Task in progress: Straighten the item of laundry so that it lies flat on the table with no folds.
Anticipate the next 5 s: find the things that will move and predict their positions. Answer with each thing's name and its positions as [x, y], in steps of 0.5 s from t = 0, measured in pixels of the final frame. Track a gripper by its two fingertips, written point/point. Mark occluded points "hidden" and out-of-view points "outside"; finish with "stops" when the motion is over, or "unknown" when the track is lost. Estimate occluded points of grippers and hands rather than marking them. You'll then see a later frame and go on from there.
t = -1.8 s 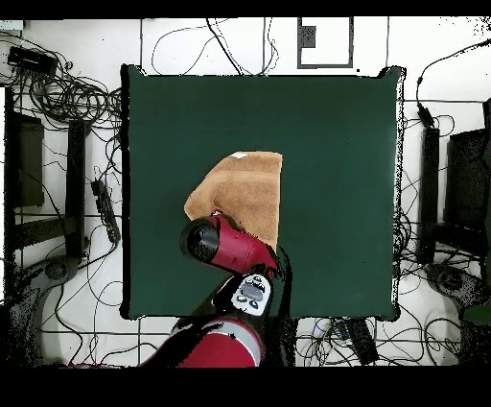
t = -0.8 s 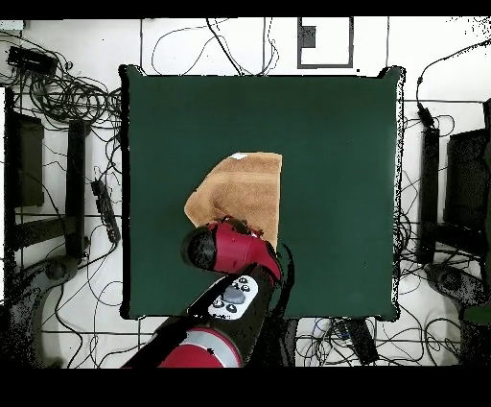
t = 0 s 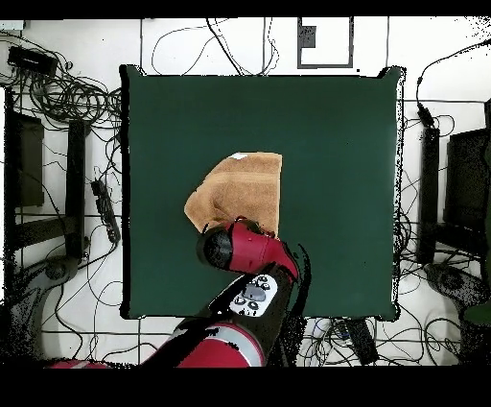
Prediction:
tan towel: [240, 207] [240, 207] [240, 207] [240, 207] [240, 207] [240, 207] [241, 204] [245, 194] [261, 172] [265, 165] [267, 165]
gripper: [261, 224]/[273, 232] [266, 219]/[278, 227] [278, 205]/[290, 214] [282, 190]/[295, 200] [273, 171]/[286, 180] [251, 160]/[263, 168] [238, 156]/[251, 162] [253, 138]/[266, 145] [281, 122]/[282, 122] [284, 118]/[284, 118] [285, 118]/[285, 118]

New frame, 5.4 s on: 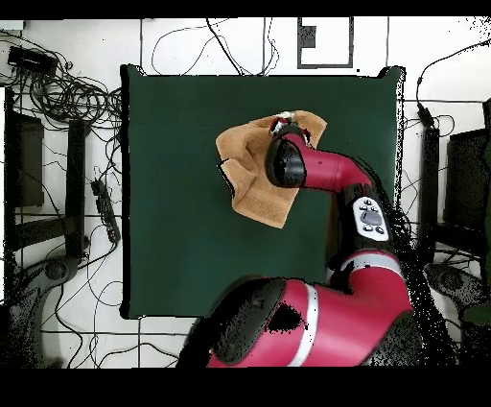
tan towel: [269, 165] [289, 171] [292, 172] [283, 177] [267, 186] [255, 190] [257, 194] [281, 202] [301, 210] [300, 209] [294, 208]
gripper: [296, 121]/[296, 121] [328, 139]/[328, 139] [334, 144]/[334, 144] [320, 153]/[320, 153] [295, 172]/[295, 172] [286, 187]/[286, 187] [297, 195]/[297, 195] [336, 211]/[336, 211] [358, 218]/[358, 218] [344, 218]/[344, 218] [325, 212]/[335, 222]

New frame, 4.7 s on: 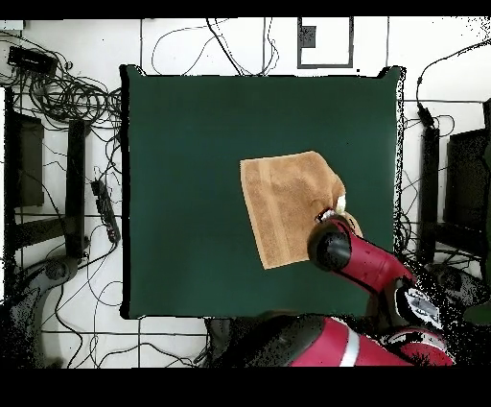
gripper: [340, 217]/[342, 219] [326, 213]/[336, 222] [329, 211]/[339, 221] [339, 211]/[350, 222] [349, 196]/[360, 207] [356, 184]/[369, 196] [335, 173]/[348, 183] [309, 169]/[323, 178] [302, 166]/[315, 174] [295, 177]/[307, 185] [288, 179]/[300, 186]

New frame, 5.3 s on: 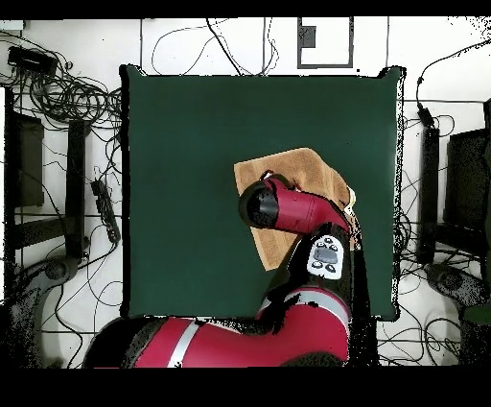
tan towel: [297, 209] [297, 209] [297, 209] [297, 209] [297, 208] [298, 207] [298, 205] [297, 205] [293, 206] [284, 206] [271, 204]
gripper: [283, 176]/[296, 183] [280, 175]/[292, 183] [283, 185]/[295, 193] [283, 183]/[294, 192] [282, 180]/[294, 189] [285, 180]/[289, 183] [287, 181]/[287, 181] [287, 181]/[287, 181] [280, 184]/[280, 184] [269, 185]/[269, 185] [258, 184]/[258, 184]

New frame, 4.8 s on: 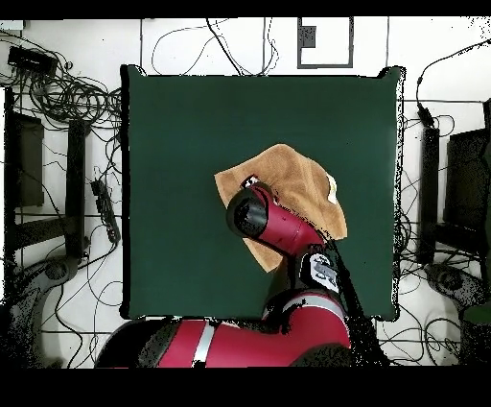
tan towel: [282, 206] [255, 202] [239, 201] [268, 197] [283, 187] [288, 184] [288, 184] [287, 184] [286, 179] [291, 170] [291, 170]
gripper: [266, 185]/[266, 185] [236, 184]/[236, 184] [218, 182]/[228, 192] [277, 176]/[287, 186] [349, 163]/[358, 174] [352, 156]/[362, 167] [351, 155]/[361, 166] [346, 154]/[356, 165] [348, 145]/[360, 157] [354, 138]/[366, 150] [356, 139]/[368, 151]

